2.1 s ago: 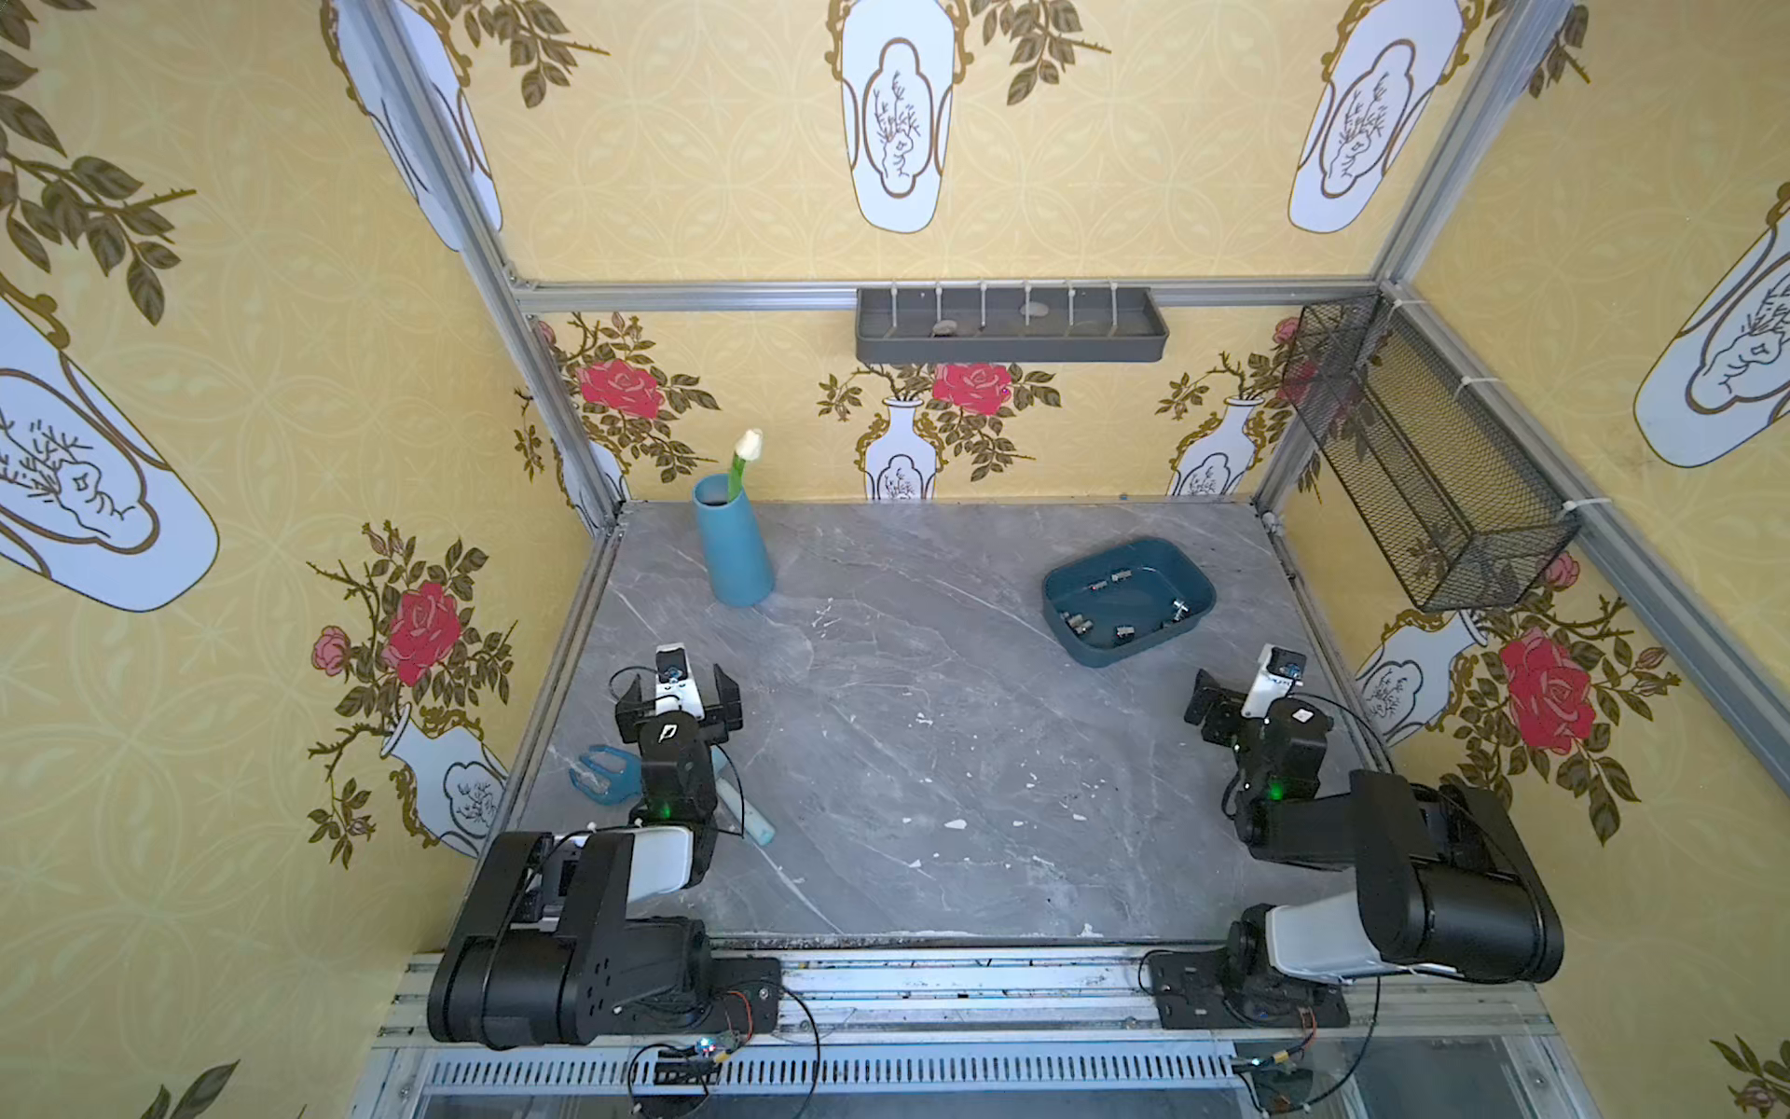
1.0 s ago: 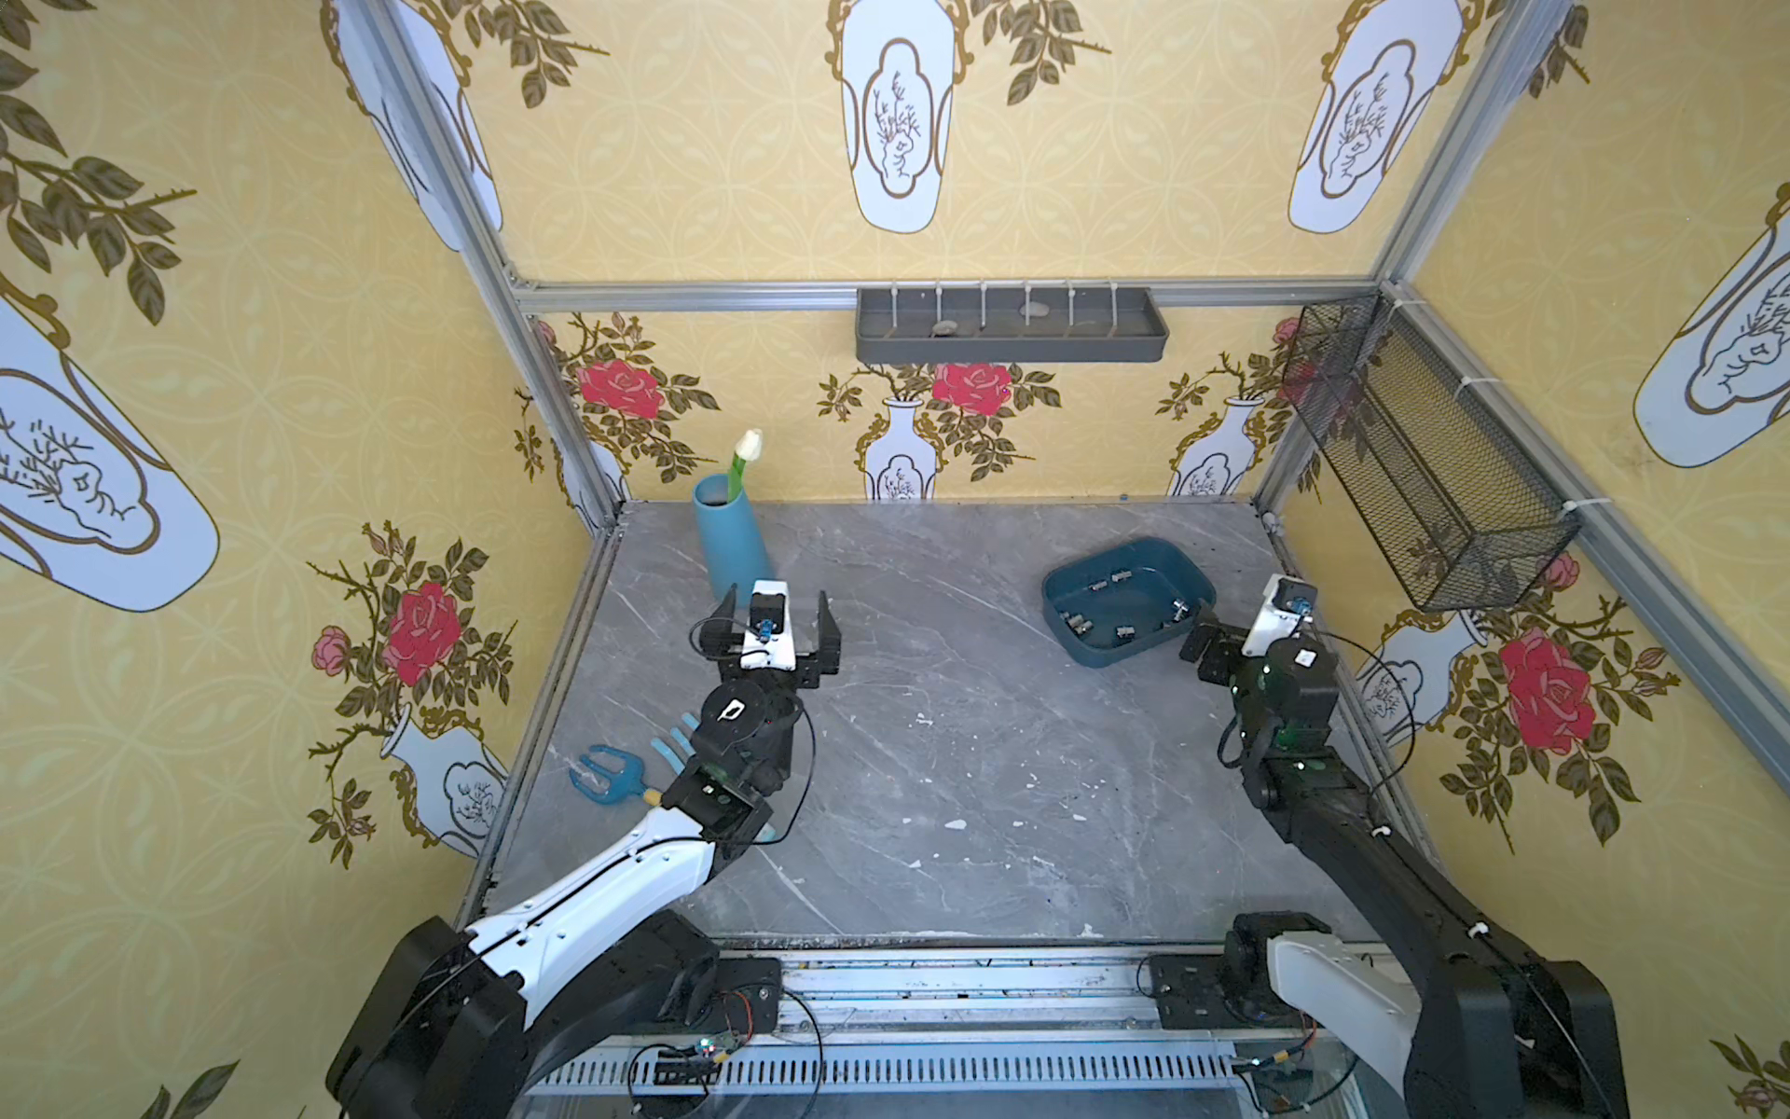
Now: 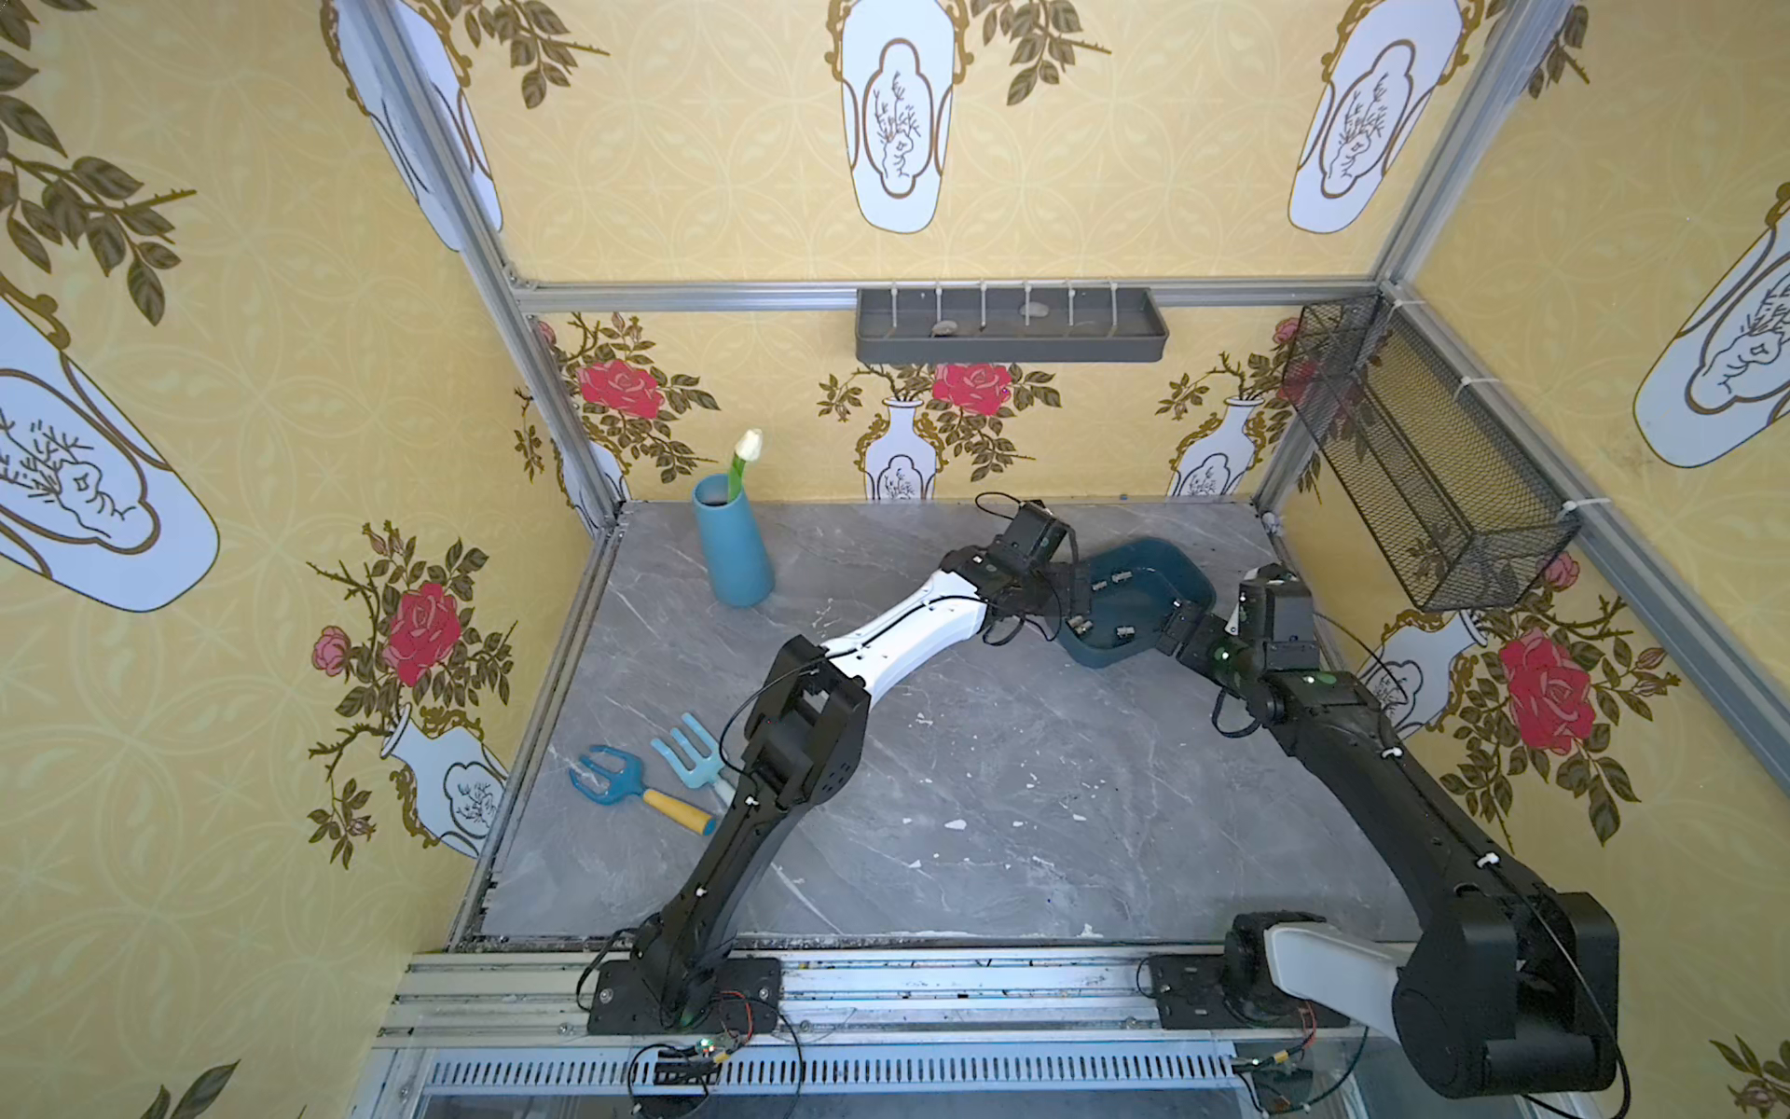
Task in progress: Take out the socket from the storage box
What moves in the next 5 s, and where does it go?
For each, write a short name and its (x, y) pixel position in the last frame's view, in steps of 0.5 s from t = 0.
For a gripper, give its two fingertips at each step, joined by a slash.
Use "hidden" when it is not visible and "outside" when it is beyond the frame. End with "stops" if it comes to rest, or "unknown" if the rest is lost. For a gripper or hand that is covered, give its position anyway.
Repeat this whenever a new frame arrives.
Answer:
teal storage box: (1127, 601) (1127, 601) (1109, 610) (1061, 648) (1016, 690) (1003, 721) (997, 729) stops
small metal socket: hidden hidden hidden hidden (1064, 721) (1041, 764) (1049, 760) (1049, 735) hidden hidden hidden
small metal socket: (1124, 632) (1124, 632) (1104, 639) (1085, 677) (1061, 724) (1035, 762) (1036, 760) (1040, 735) hidden hidden hidden
small metal socket: (1080, 621) (1080, 621) (1062, 630) (1010, 663) (963, 700) (948, 728) (939, 735) stops
dark metal socket: (1082, 627) (1082, 627) (1065, 633) (1031, 666) (992, 706) (958, 742) (951, 749) (942, 747) stops
robot's left gripper: (1026, 590)/(1087, 585) (1040, 617)/(1071, 613) (1036, 624)/(1049, 622) (973, 651)/(980, 649) (923, 692)/(929, 691) (911, 715)/(916, 714) (903, 725)/(907, 723) (896, 734)/(900, 732) (881, 742)/(897, 736) (869, 728)/(892, 720) (871, 720)/(895, 713)
robot's right gripper: (1166, 621)/(1227, 655) (1167, 617)/(1227, 652) (1164, 616)/(1225, 651) (1122, 613)/(1182, 643) (1013, 641)/(1069, 659) (999, 644)/(1051, 660) (989, 657)/(1040, 672) (984, 663)/(1036, 676) (971, 699)/(1021, 710) (980, 718)/(1017, 724) (988, 720)/(1013, 723)

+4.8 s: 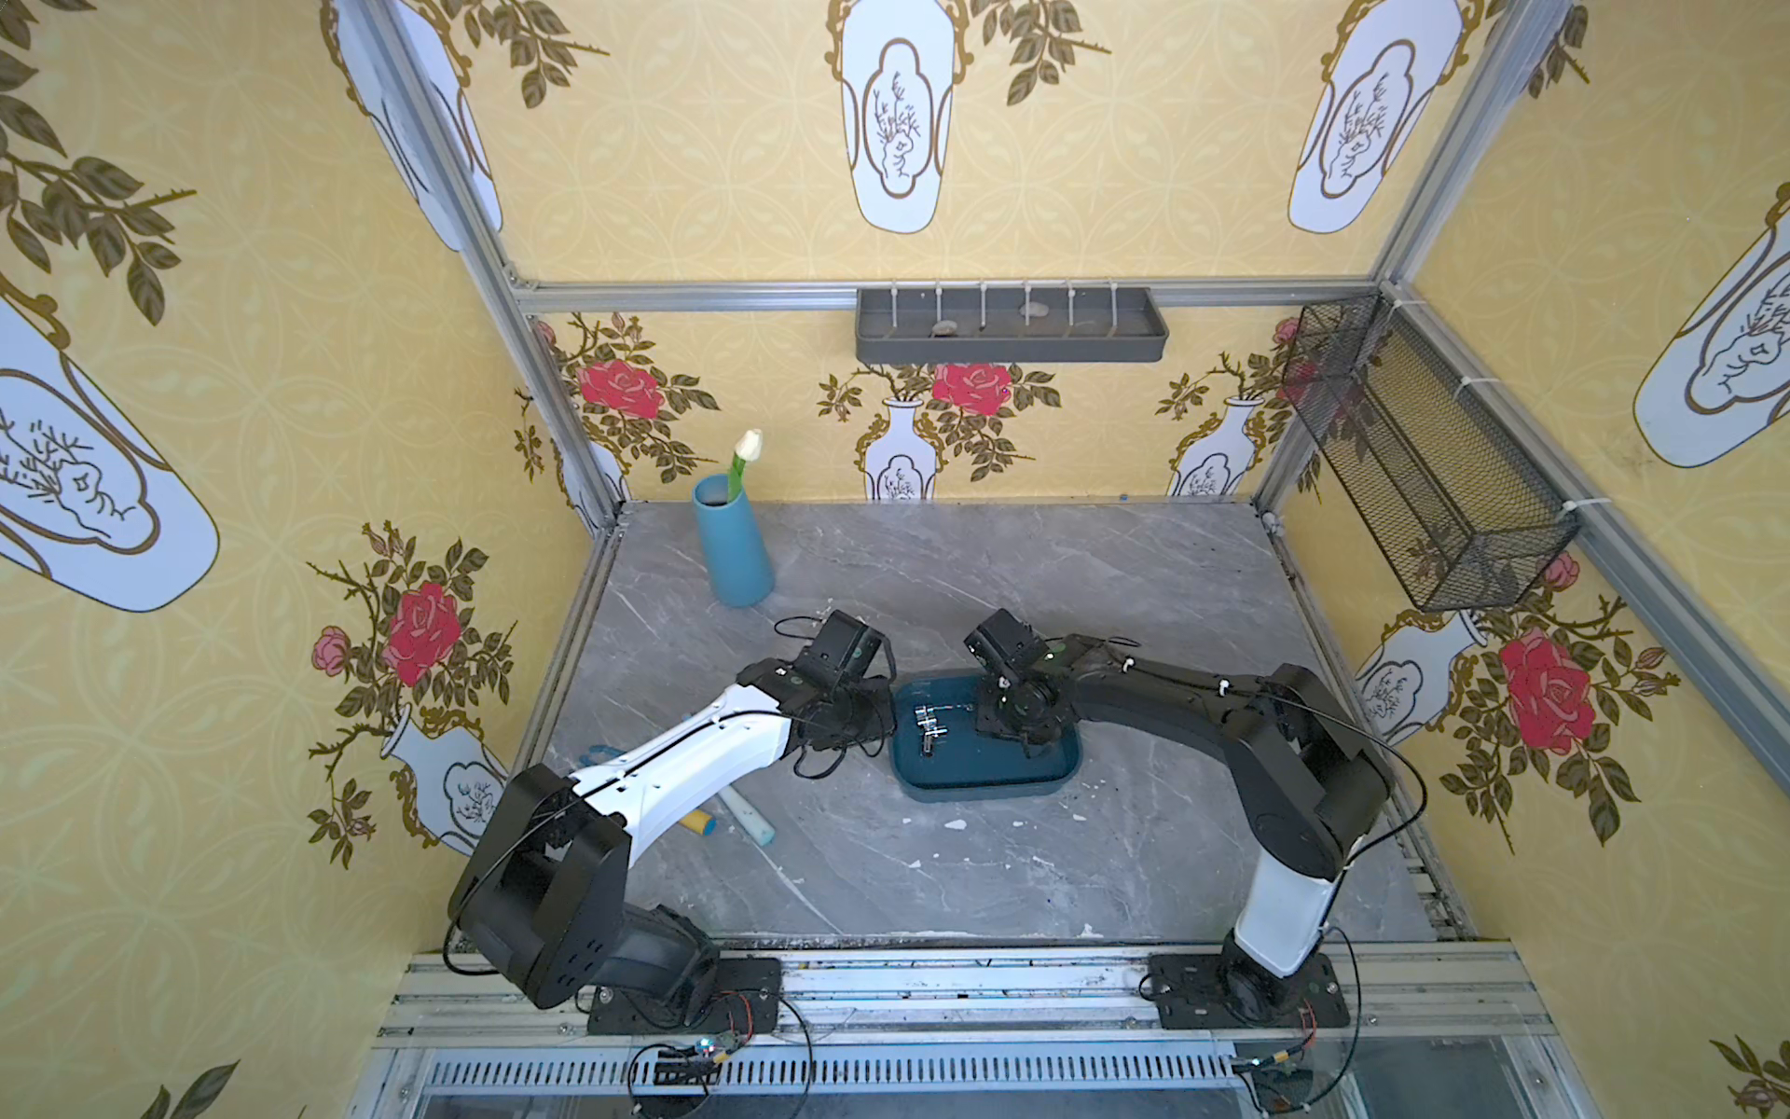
robot's left gripper: (870, 722)/(894, 714) (873, 721)/(896, 713) (876, 720)/(899, 712) (876, 720)/(899, 713) (876, 720)/(899, 713) (875, 720)/(899, 713) (874, 721)/(899, 713) (873, 720)/(898, 712) (876, 710)/(901, 703) (912, 681)/(941, 676) (976, 705)/(1006, 701)
robot's right gripper: (985, 722)/(1014, 726) (993, 714)/(1017, 716) (991, 712)/(1008, 713) (985, 682)/(996, 683) (1089, 660)/(1100, 662) (1103, 691)/(1115, 692) (1084, 687)/(1095, 688) (1076, 687)/(1099, 689) (1084, 667)/(1112, 671) stops

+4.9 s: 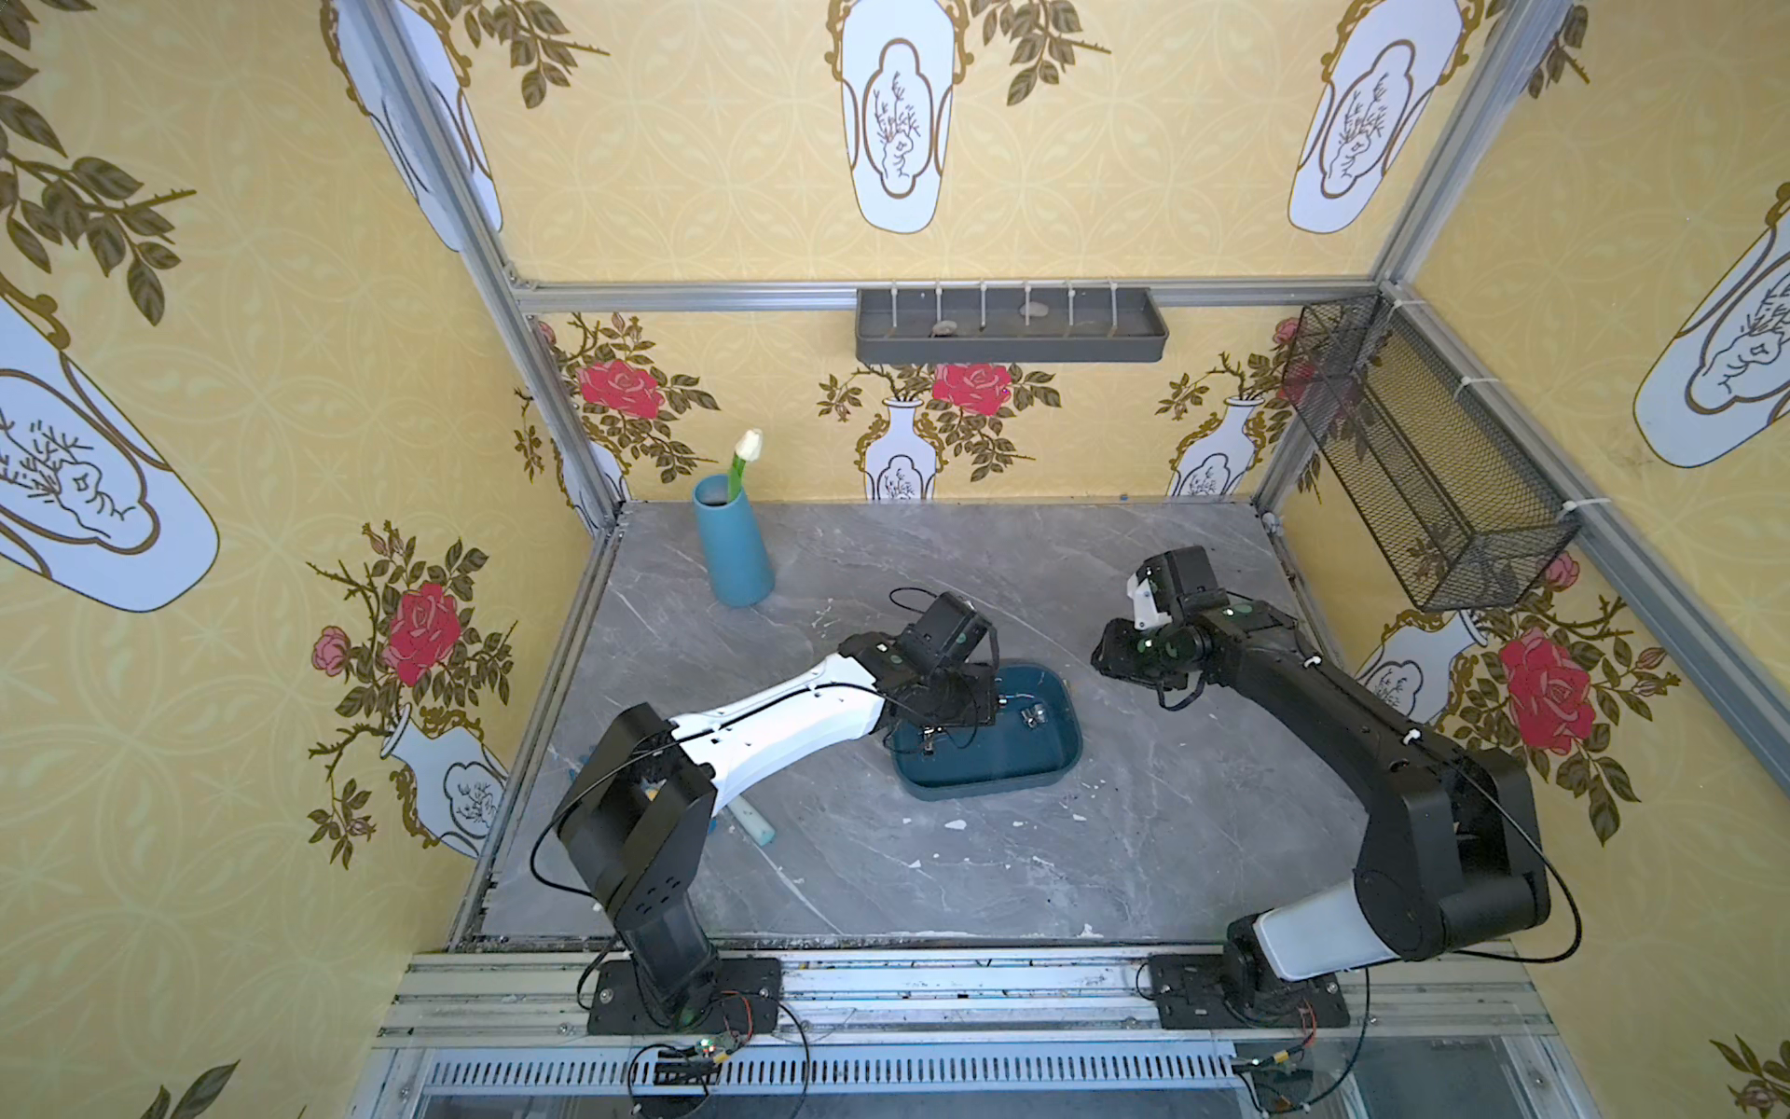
robot's left gripper: (968, 704)/(999, 701) (1006, 710)/(1036, 707) (1014, 718)/(1044, 714) (1005, 714)/(1033, 709) (1006, 718)/(1032, 715) (1008, 718)/(1028, 715) (1001, 728)/(1014, 727) (983, 695)/(996, 694) (853, 668)/(866, 664) (827, 695)/(840, 691) (832, 706)/(844, 703)
robot's right gripper: (1094, 659)/(1123, 667) (1091, 673)/(1119, 682) (1090, 684)/(1117, 695) (1087, 683)/(1115, 695) (1088, 685)/(1116, 697) (1089, 685)/(1116, 696) (1090, 684)/(1117, 695) (1079, 673)/(1107, 683) (1053, 674)/(1082, 681) (1040, 680)/(1070, 685) (1034, 683)/(1064, 688)

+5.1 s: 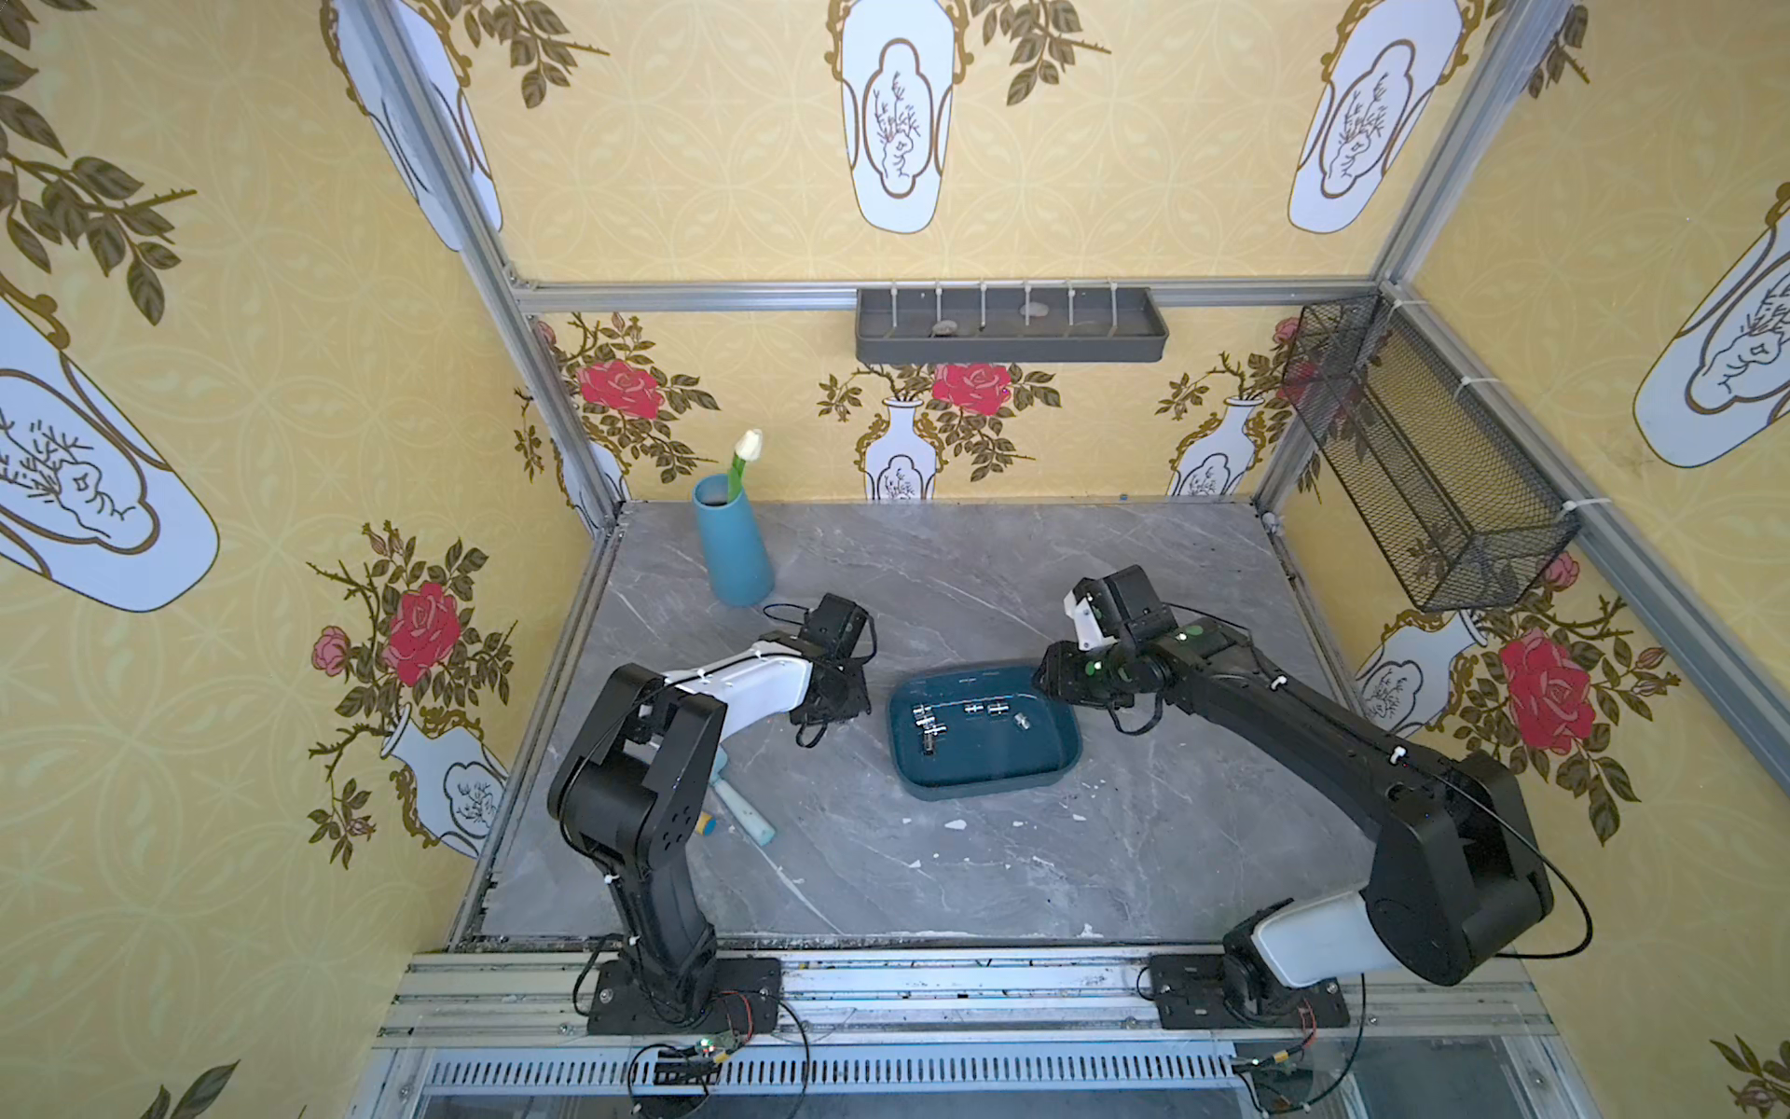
robot's left gripper: (833, 705)/(845, 702) (827, 701)/(853, 693) (825, 686)/(856, 678) (836, 685)/(868, 678) (846, 697)/(867, 692) (846, 698)/(861, 695) (838, 698)/(863, 695) (831, 682)/(862, 677) (818, 676)/(856, 667) stops
robot's right gripper: (1034, 682)/(1064, 687) (1030, 680)/(1061, 685) (1023, 680)/(1054, 684) (1021, 681)/(1052, 685) (1023, 683)/(1055, 687) (1024, 685)/(1056, 689) (1011, 694)/(1043, 696) (974, 710)/(1006, 711) (932, 723)/(967, 723) stops

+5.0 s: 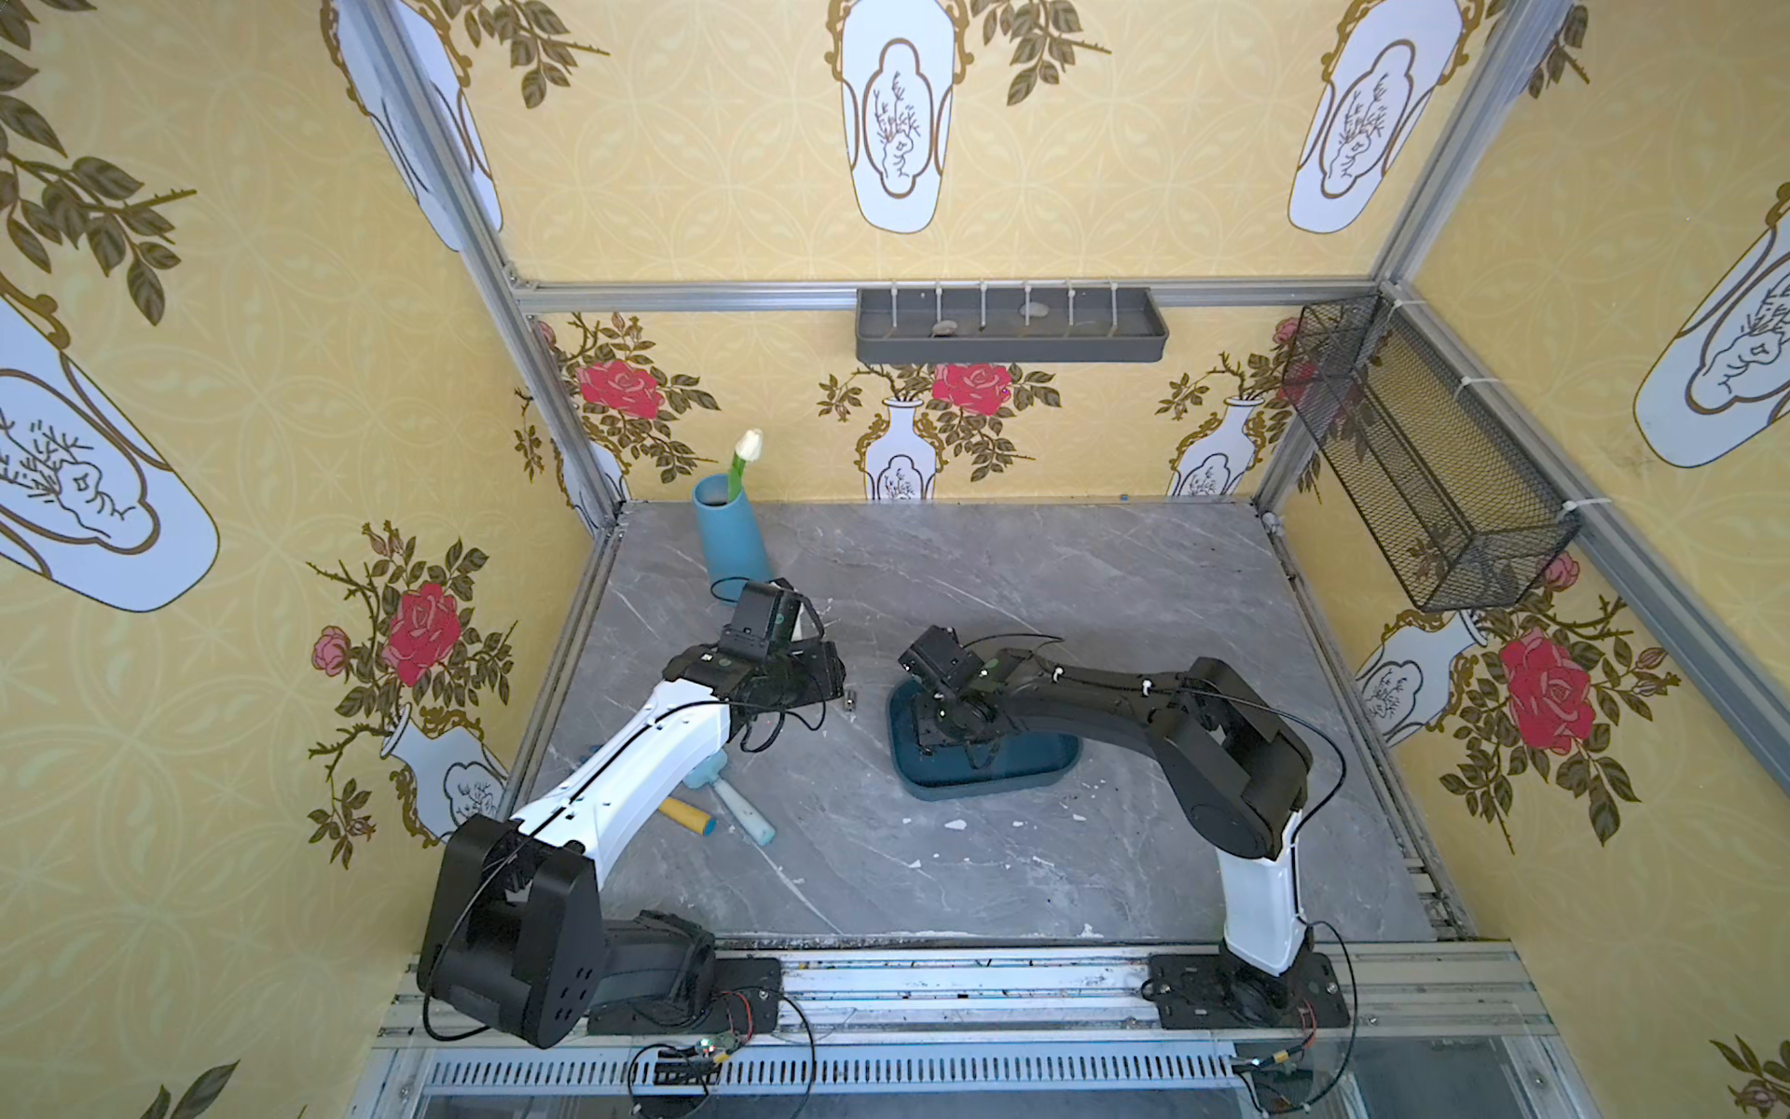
robot's left gripper: (804, 679)/(842, 667) (804, 680)/(842, 669) (804, 678)/(842, 667) (804, 676)/(842, 664) (808, 661)/(847, 648) (812, 660)/(851, 647) (814, 662)/(853, 650) (814, 662)/(853, 650) (814, 661)/(853, 649) (871, 654)/(913, 648) (936, 715)/(976, 718)
robot's right gripper: (920, 728)/(956, 725) (922, 728)/(953, 725) (926, 727)/(946, 725) (944, 703)/(965, 701) (1062, 655)/(1086, 658) (1118, 697)/(1140, 703) (1107, 712)/(1129, 718) (1102, 710)/(1130, 718) (1104, 689)/(1142, 700) (1108, 661)/(1153, 675) (1107, 677)/(1152, 692)

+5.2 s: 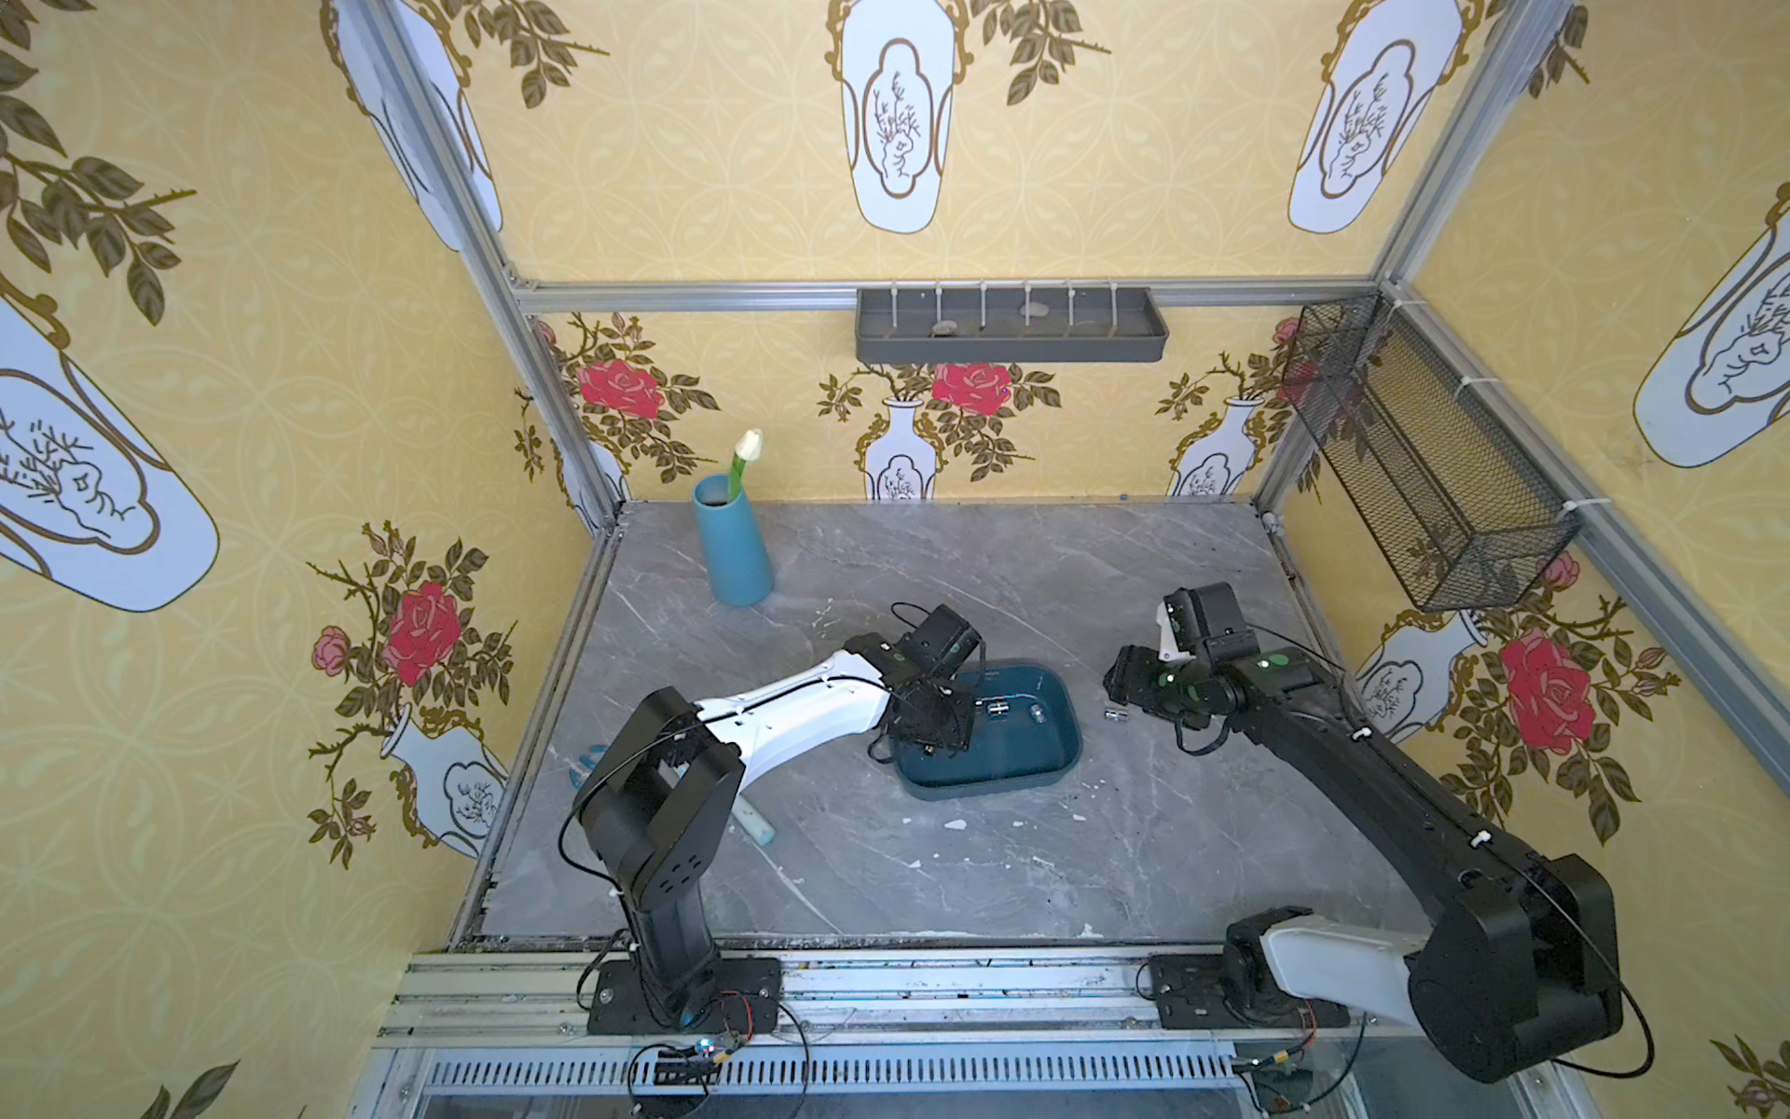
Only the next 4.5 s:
robot's left gripper: (932, 728)/(969, 732) (923, 739)/(955, 744) (929, 741)/(952, 745) (935, 746)/(954, 750) (943, 738)/(957, 741) (954, 705)/(968, 708) (888, 670)/(903, 670) (827, 709)/(841, 707) (820, 725)/(833, 722) (818, 726)/(835, 722)

